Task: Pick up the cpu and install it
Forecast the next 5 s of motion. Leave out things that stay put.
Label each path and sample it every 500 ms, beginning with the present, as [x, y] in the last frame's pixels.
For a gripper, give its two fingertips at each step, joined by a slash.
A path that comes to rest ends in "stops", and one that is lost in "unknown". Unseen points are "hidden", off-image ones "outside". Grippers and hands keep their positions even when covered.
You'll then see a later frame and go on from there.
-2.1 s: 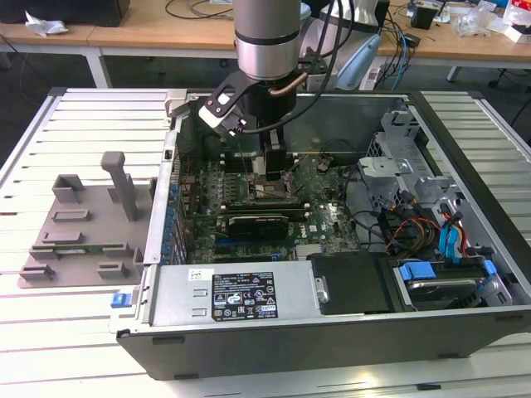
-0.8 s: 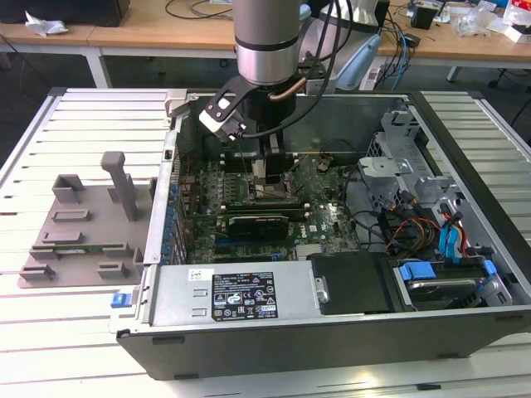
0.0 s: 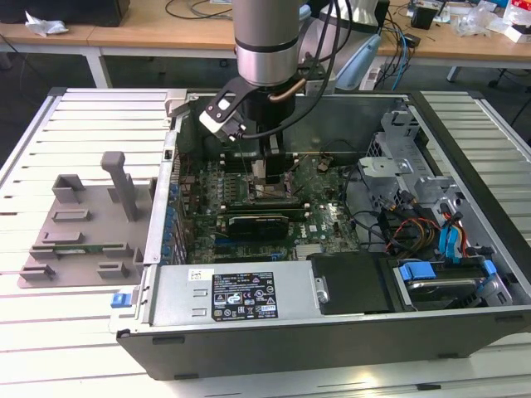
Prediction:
gripper: [272, 183]/[269, 164] [272, 183]/[269, 164] [272, 183]/[269, 164] [272, 183]/[268, 164] [271, 182]/[268, 164] [271, 182]/[268, 164] [271, 182]/[267, 164] [273, 183]/[270, 166] [274, 187]/[271, 170] [275, 190]/[271, 173] [273, 193]/[270, 176]

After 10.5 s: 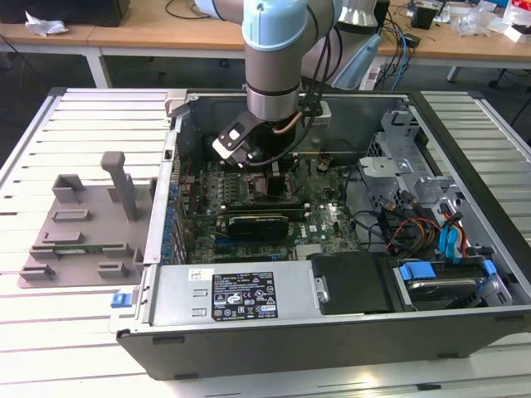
gripper: [273, 198]/[270, 178] [273, 196]/[270, 176] [274, 191]/[271, 171] [273, 188]/[271, 174] [272, 182]/[272, 181] [271, 182]/[271, 181] [271, 183]/[271, 183] [271, 185]/[271, 185] [271, 186]/[271, 186] [271, 184]/[271, 184] [272, 181]/[272, 180]

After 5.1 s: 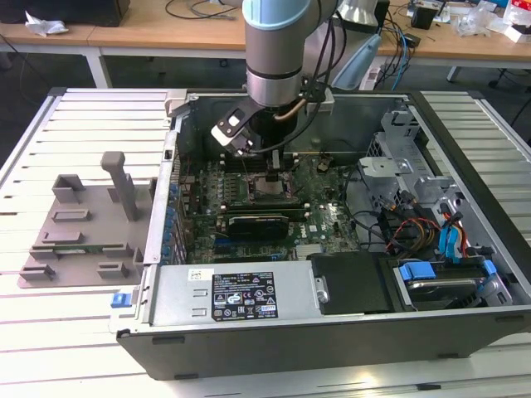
gripper: [272, 180]/[272, 179] [273, 172]/[273, 172] [271, 172]/[271, 172] [269, 172]/[269, 172] [269, 172]/[269, 172] [269, 171]/[269, 171] [269, 171]/[269, 171] [269, 169]/[269, 169] [269, 167]/[269, 167] [270, 164]/[270, 163] [270, 159]/[270, 159]

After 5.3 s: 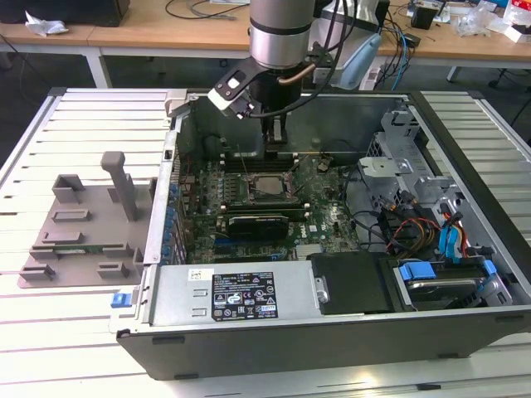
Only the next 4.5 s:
gripper: [270, 159]/[270, 159] [274, 159]/[274, 159] [283, 159]/[283, 159] [289, 159]/[289, 159] [300, 159]/[300, 158] [312, 159]/[312, 158] [321, 158]/[321, 158] [326, 158]/[325, 158] stops

